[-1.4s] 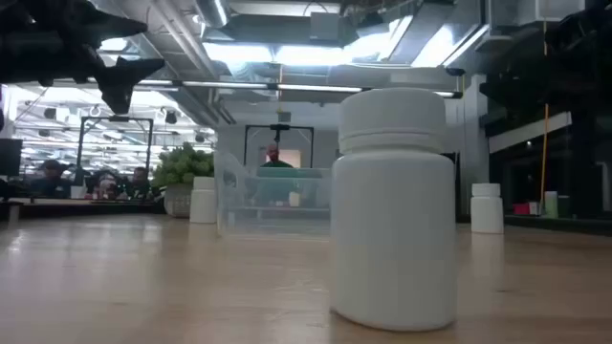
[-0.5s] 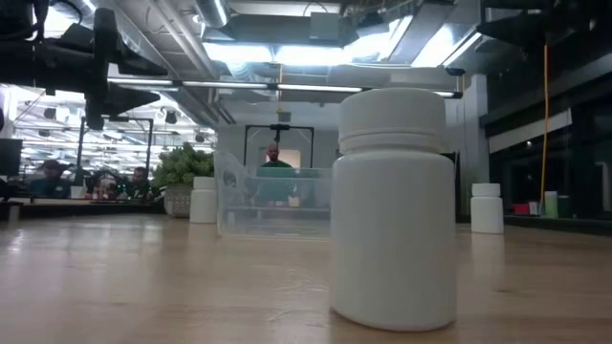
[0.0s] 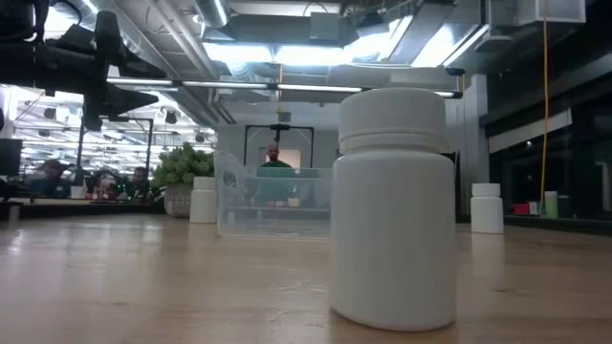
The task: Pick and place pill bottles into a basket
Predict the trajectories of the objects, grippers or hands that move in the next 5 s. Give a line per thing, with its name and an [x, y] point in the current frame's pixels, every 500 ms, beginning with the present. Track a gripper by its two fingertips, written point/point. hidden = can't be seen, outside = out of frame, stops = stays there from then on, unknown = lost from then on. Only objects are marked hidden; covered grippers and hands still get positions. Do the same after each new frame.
white pill bottle: [487, 208] [487, 208] [487, 208] [487, 208] [487, 208] [487, 208] [487, 208] [481, 206] hidden [375, 56] hidden
robot's left gripper: [159, 98]/[167, 77] [160, 97]/[167, 76] [169, 85]/[169, 60] [199, 26]/[201, 6] [242, 35]/[244, 18] [242, 35]/[246, 14] [242, 36]/[246, 13] [241, 36]/[246, 14] [241, 37]/[246, 15] [241, 38]/[245, 17] [239, 46]/[243, 27]
robot's right gripper: outside [399, 4]/[403, 15] [432, 17]/[435, 37] [490, 72]/[491, 85] [497, 151]/[502, 161] [476, 193]/[481, 196] [481, 204]/[485, 204] [483, 201]/[484, 202] [423, 148]/[425, 153] [381, 52]/[381, 65] [376, 87]/[376, 99]

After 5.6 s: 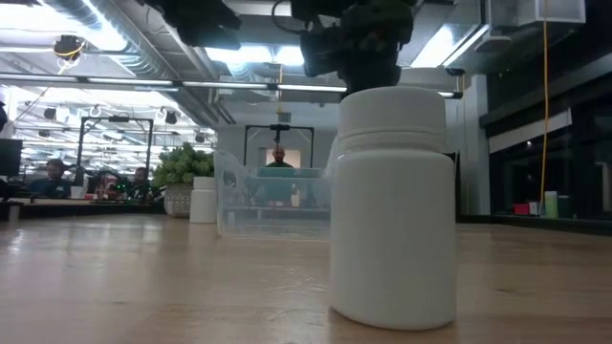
robot's left gripper: [241, 48]/[241, 27] [241, 48]/[240, 26] [241, 48]/[241, 26] [241, 48]/[241, 26] [241, 48]/[240, 26] [240, 48]/[241, 26] [233, 57]/[240, 42] [227, 59]/[241, 47] [229, 56]/[244, 41] [229, 59]/[246, 42] [239, 79]/[255, 66]
robot's right gripper: [355, 144]/[354, 152] [372, 171]/[373, 173] [372, 172]/[372, 174] [376, 193]/[375, 193] [357, 173]/[360, 178] [361, 116]/[362, 112] [399, 145]/[407, 146] [412, 174]/[420, 171] [410, 176]/[419, 173] [401, 175]/[411, 175] [405, 197]/[414, 195]

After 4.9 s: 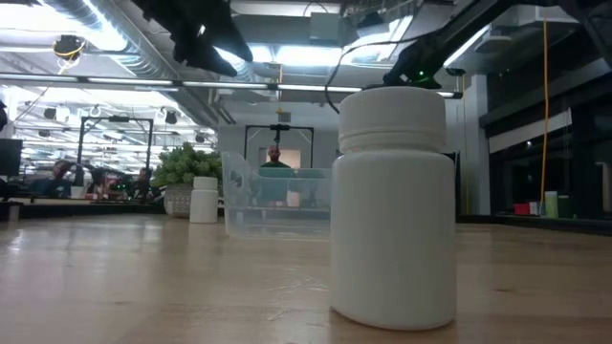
white pill bottle: hidden hidden hidden hidden hidden [328, 105] [329, 168] [327, 187] [324, 188] [324, 188] [323, 194]
robot's left gripper: [237, 75]/[253, 61] [240, 84]/[255, 73] [241, 86]/[255, 76] [231, 82]/[248, 84] [221, 72]/[239, 76] [225, 68]/[238, 71] [231, 69]/[242, 68] stops
robot's right gripper: [404, 194]/[414, 192] [407, 201]/[415, 199] [410, 199]/[414, 199] [389, 166]/[391, 167] [339, 69]/[341, 77] [332, 93]/[334, 102] [334, 160]/[336, 163] [327, 177]/[330, 178] stops

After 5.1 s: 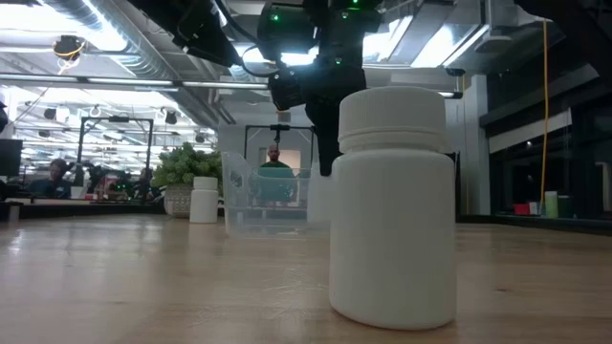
white pill bottle: [204, 200] [204, 200] [204, 200] [204, 200] [204, 200] [204, 200] [204, 200] [204, 200] [253, 126] [262, 104] [266, 134]
robot's left gripper: [233, 65]/[243, 64] [233, 65]/[243, 64] [228, 65]/[235, 65] [194, 116]/[191, 117] [204, 156]/[202, 160] [215, 188]/[212, 194] [205, 200]/[206, 206] [207, 202]/[207, 204] [258, 130]/[258, 128] [266, 108]/[263, 102] [265, 156]/[258, 152]
robot's right gripper: [325, 176]/[327, 179] [328, 167]/[331, 173] [316, 69]/[321, 76] [362, 15]/[371, 20] [385, 51]/[391, 51] [390, 55]/[395, 55] [389, 55]/[394, 56] [386, 53]/[393, 54] stops

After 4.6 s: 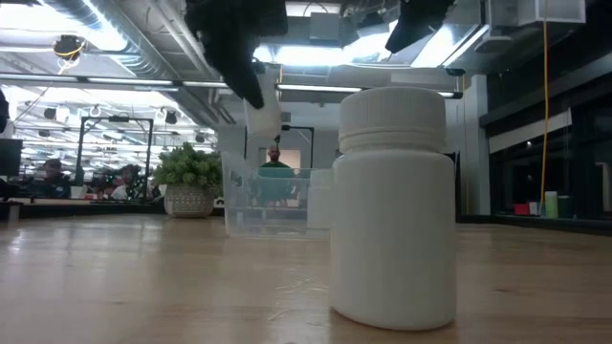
white pill bottle: [261, 103] [267, 142] [272, 180] [275, 196] stops
robot's left gripper: [266, 114]/[261, 108] [266, 167]/[260, 165] [278, 199]/[273, 200] [279, 197]/[276, 199] [287, 134]/[284, 129] [269, 76]/[274, 80] [252, 105]/[253, 111] [248, 121]/[243, 124] [257, 118]/[255, 120] stops
robot's right gripper: [386, 52]/[391, 54] [387, 51]/[390, 55] [394, 56]/[396, 60] [395, 56]/[397, 60] [401, 60]/[403, 64] [508, 0]/[496, 25] [605, 75]/[591, 106] [598, 124]/outside outside outside outside

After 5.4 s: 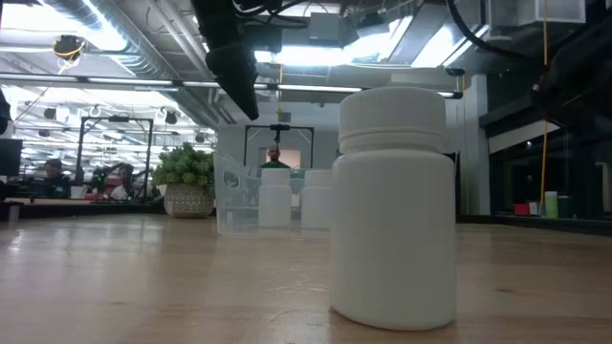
robot's left gripper: [257, 118]/[256, 119] [256, 116]/[255, 120] [246, 58]/[254, 61] [224, 29]/[236, 29] [225, 29]/[236, 29] [225, 29]/[236, 29] [225, 29]/[236, 29] [225, 29]/[236, 29] [225, 29]/[236, 29] [218, 32]/[227, 35] [161, 32]/[160, 28]
robot's right gripper: outside [539, 95]/[550, 115] [392, 79]/[399, 93] [365, 152]/[367, 159] [362, 175]/[362, 180] [364, 179]/[363, 185] [365, 180]/[363, 185] [362, 179]/[359, 186] [354, 160]/[351, 170] [336, 91]/[337, 98] outside/[410, 3]

